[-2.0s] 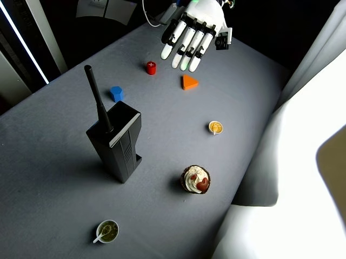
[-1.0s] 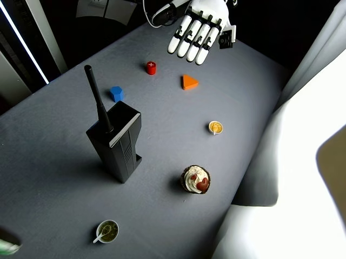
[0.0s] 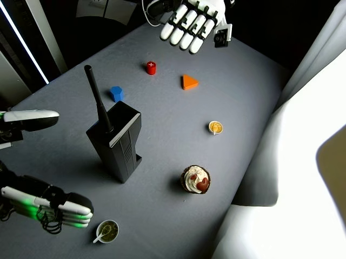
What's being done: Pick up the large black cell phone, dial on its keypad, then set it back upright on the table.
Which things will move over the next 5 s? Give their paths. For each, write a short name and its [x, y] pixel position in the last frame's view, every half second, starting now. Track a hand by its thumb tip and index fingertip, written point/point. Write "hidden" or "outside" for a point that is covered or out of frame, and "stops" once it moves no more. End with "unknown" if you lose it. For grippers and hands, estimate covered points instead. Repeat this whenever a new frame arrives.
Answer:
large black cell phone: [116, 138] [116, 138] [116, 138] [116, 138] [116, 138] [116, 138] [116, 138] [115, 136] [113, 130] [110, 122] [100, 111]
left robot hand: [58, 116]/[91, 210] [69, 110]/[104, 200] [81, 112]/[114, 195] [89, 114]/[123, 195] [93, 111]/[130, 188] [101, 112]/[136, 187] [109, 113]/[144, 179] [112, 111]/[145, 152] [113, 108]/[138, 129] [107, 98]/[136, 118] [91, 84]/[130, 104]
right robot hand: [149, 12]/[163, 39] [149, 9]/[158, 34] [149, 8]/[156, 32] [149, 8]/[156, 32] [149, 7]/[157, 31] [150, 8]/[157, 32] [150, 8]/[157, 32] [150, 8]/[157, 32] [150, 8]/[158, 32] [152, 12]/[157, 33] [161, 27]/[156, 37]

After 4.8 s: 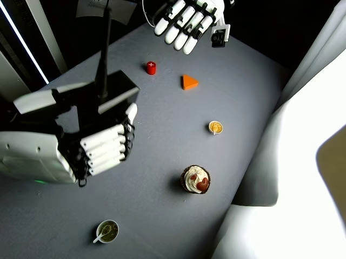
large black cell phone: [106, 112] [91, 109] [90, 98] [92, 91] [96, 88] [99, 86] [105, 97] [117, 116] [131, 110] [134, 106] [136, 106]
left robot hand: [99, 87]/[135, 105] [77, 80]/[122, 102] [71, 68]/[123, 84] [69, 60]/[126, 72] [72, 57]/[129, 68] [75, 56]/[132, 67] [83, 67]/[138, 81] [100, 87]/[149, 106] [117, 85]/[162, 103] [119, 80]/[166, 98] [121, 79]/[169, 98]
right robot hand: [155, 18]/[157, 34] [171, 40]/[155, 41] [168, 47]/[146, 47] [167, 56]/[141, 60] [171, 73]/[148, 84] [177, 87]/[161, 99] [175, 91]/[161, 104] [167, 95]/[151, 107] [166, 97]/[148, 106] [167, 103]/[150, 113] [167, 109]/[150, 121]

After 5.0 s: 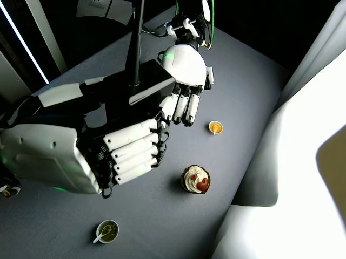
large black cell phone: [136, 106] [134, 99] [133, 100] [132, 105] [124, 123] [123, 129] [121, 137] [121, 141] [116, 141] [117, 150] [118, 154]
left robot hand: [121, 79]/[169, 98] [117, 73]/[166, 91] [115, 73]/[167, 93] [113, 76]/[166, 97] [110, 94]/[156, 116] [110, 102]/[154, 124] [110, 111]/[151, 132] [111, 116]/[149, 139] [104, 119]/[142, 140] [103, 130]/[143, 148] [104, 134]/[144, 152]
right robot hand: [167, 109]/[150, 121] [176, 101]/[164, 120] [174, 102]/[159, 118] [164, 103]/[145, 113] [157, 74]/[143, 89] [156, 49]/[144, 55] [156, 28]/[161, 45] [188, 29]/[197, 92] [202, 35]/[210, 103] [197, 47]/[204, 103] [195, 52]/[202, 103]

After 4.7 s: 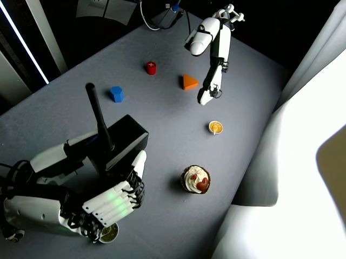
large black cell phone: [118, 153] [118, 154] [118, 154] [119, 155] [120, 150] [119, 144] [118, 142] stops
left robot hand: [103, 134]/[143, 152] [104, 135]/[144, 151] [106, 135]/[144, 151] [108, 137]/[145, 152] [109, 132]/[145, 147] [107, 127]/[144, 140] [105, 125]/[142, 137] [103, 124]/[141, 134] [101, 121]/[140, 132] [103, 119]/[156, 144] [73, 110]/[147, 159]

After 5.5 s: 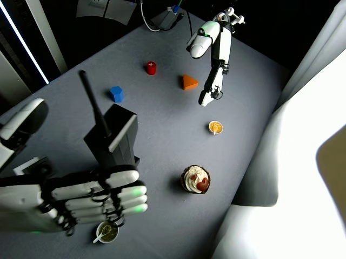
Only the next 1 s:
left robot hand: [43, 101]/[138, 174] [0, 181]/[6, 256] outside

